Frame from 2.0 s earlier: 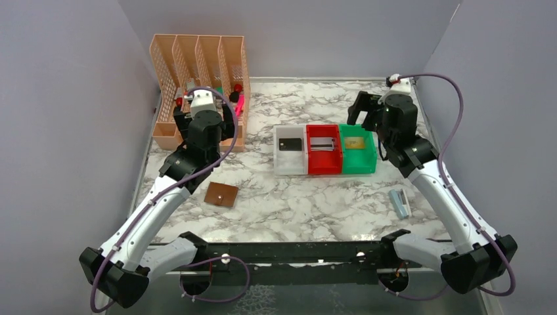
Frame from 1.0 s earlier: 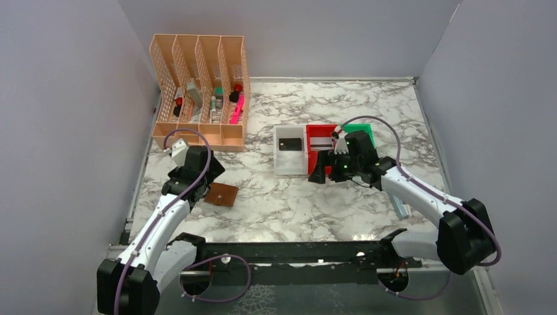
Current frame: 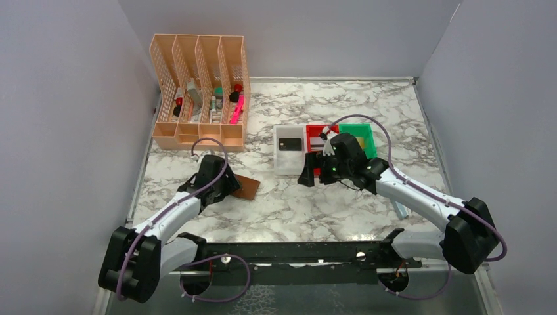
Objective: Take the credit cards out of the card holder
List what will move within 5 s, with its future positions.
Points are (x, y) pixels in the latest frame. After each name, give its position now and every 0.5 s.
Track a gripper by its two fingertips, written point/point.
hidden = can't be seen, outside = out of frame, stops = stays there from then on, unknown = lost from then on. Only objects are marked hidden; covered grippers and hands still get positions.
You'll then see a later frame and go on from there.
brown leather card holder: (243, 186) (260, 184) (258, 183) (265, 190) (283, 207) (283, 208) (287, 207) stops
robot's left gripper: (228, 191)/(241, 183) (247, 193)/(263, 191) (247, 174)/(265, 174) (257, 185)/(269, 185) (272, 204)/(284, 203) (271, 206)/(282, 206) (278, 208)/(285, 207) (280, 209)/(282, 208) stops
robot's right gripper: (299, 181)/(317, 177) (299, 181)/(318, 178) (304, 180)/(325, 178) (308, 182)/(328, 182) (305, 199)/(319, 201) (291, 213)/(300, 213) (289, 207)/(297, 207) (292, 198)/(308, 197) (286, 205)/(299, 203) (288, 206)/(297, 204) (292, 204)/(295, 203)

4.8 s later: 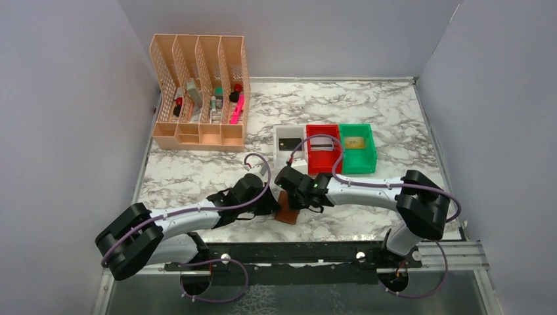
brown leather card holder: (288, 208) (290, 209) (298, 213) (301, 214) (302, 212) (304, 211) (304, 211) (300, 210) (296, 208) stops
robot's left gripper: (278, 207)/(280, 207) (278, 206)/(280, 206) (272, 208)/(273, 208) (282, 214)/(292, 214) (293, 216)/(295, 216) (295, 214)/(295, 214) (294, 213)/(295, 213) (291, 210)/(291, 210) (286, 210)/(287, 210) stops
robot's right gripper: (291, 204)/(294, 203) (293, 204)/(296, 204) (305, 210)/(307, 209) (301, 209)/(303, 208) (302, 207)/(304, 207) (303, 208)/(310, 206) (304, 209)/(310, 208) (310, 207)/(310, 207) (307, 211)/(312, 210) (292, 207)/(299, 204) (292, 208)/(299, 203)

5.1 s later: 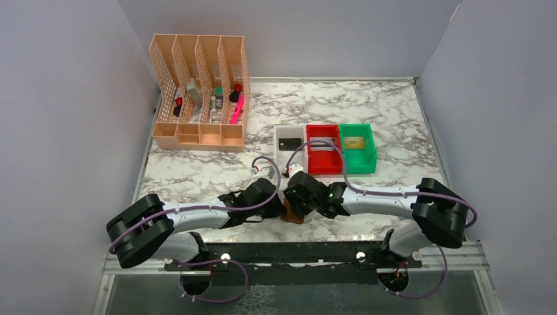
brown leather card holder: (293, 208) (293, 208) (292, 207) (291, 207) (291, 205) (286, 201) (277, 202) (286, 203) stops
robot's left gripper: (284, 209)/(285, 209) (284, 209)/(284, 209) (281, 209)/(282, 209) (281, 209)/(282, 209) (274, 209)/(284, 209) (260, 197)/(278, 194) (248, 198)/(266, 194) (264, 198)/(281, 197) (274, 198)/(288, 199) (282, 202)/(291, 203) (297, 206)/(302, 207)
robot's right gripper: (293, 208)/(300, 203) (298, 204)/(299, 203) (309, 204)/(314, 202) (309, 209)/(312, 209) (308, 204)/(308, 204) (295, 198)/(295, 198) (292, 196)/(292, 196) (315, 207)/(316, 207) (316, 207)/(316, 207) (316, 209)/(316, 209) (312, 205)/(317, 205)

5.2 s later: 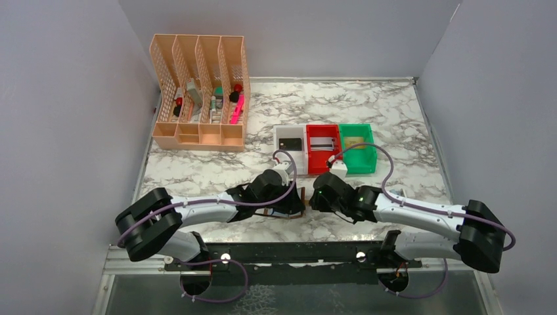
robot's left gripper: (299, 206)/(305, 208) (301, 210)/(304, 211) (299, 212)/(302, 213) (284, 205)/(290, 206) (275, 206)/(282, 207) (280, 205)/(287, 205) (282, 205)/(289, 206) (290, 201)/(297, 202) (295, 204)/(301, 205) (304, 205)/(310, 207) (304, 210)/(308, 211)
robot's right gripper: (310, 201)/(317, 202) (307, 194)/(309, 194) (298, 195)/(299, 195) (302, 204)/(304, 204) (300, 206)/(302, 206) (299, 207)/(301, 206) (296, 208)/(299, 208) (296, 208)/(299, 208) (299, 204)/(302, 204) (314, 192)/(320, 193) (309, 194)/(311, 194)

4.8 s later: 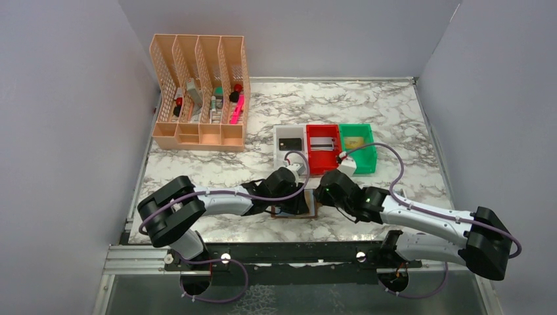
robot's left gripper: (304, 209)/(309, 211) (302, 211)/(307, 212) (298, 210)/(305, 212) (294, 206)/(302, 208) (293, 205)/(302, 207) (290, 206)/(300, 208) (289, 205)/(299, 207) (291, 204)/(300, 206) stops
robot's right gripper: (314, 192)/(319, 193) (305, 200)/(308, 200) (306, 198)/(311, 199) (305, 196)/(311, 196) (305, 196)/(312, 197) (306, 202)/(306, 202) (308, 202)/(308, 202) (309, 203)/(314, 204) (305, 194)/(313, 194) (304, 195)/(308, 195) (308, 205)/(310, 205)

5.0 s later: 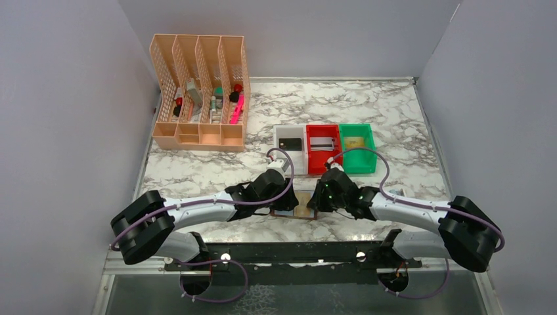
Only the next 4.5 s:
gold credit card: (303, 204) (303, 204) (301, 203) (299, 202) (297, 202) (293, 203) (292, 203) stops
robot's left gripper: (289, 201)/(298, 202) (290, 204)/(299, 205) (294, 206)/(302, 207) (290, 203)/(298, 204) (290, 206)/(291, 206) (287, 205)/(287, 205) stops
robot's right gripper: (308, 205)/(310, 205) (310, 204)/(313, 205) (310, 206)/(311, 206) (307, 204)/(309, 205) (306, 204)/(307, 204) (305, 204)/(306, 204) (299, 201)/(301, 201) (293, 201)/(296, 201) stops

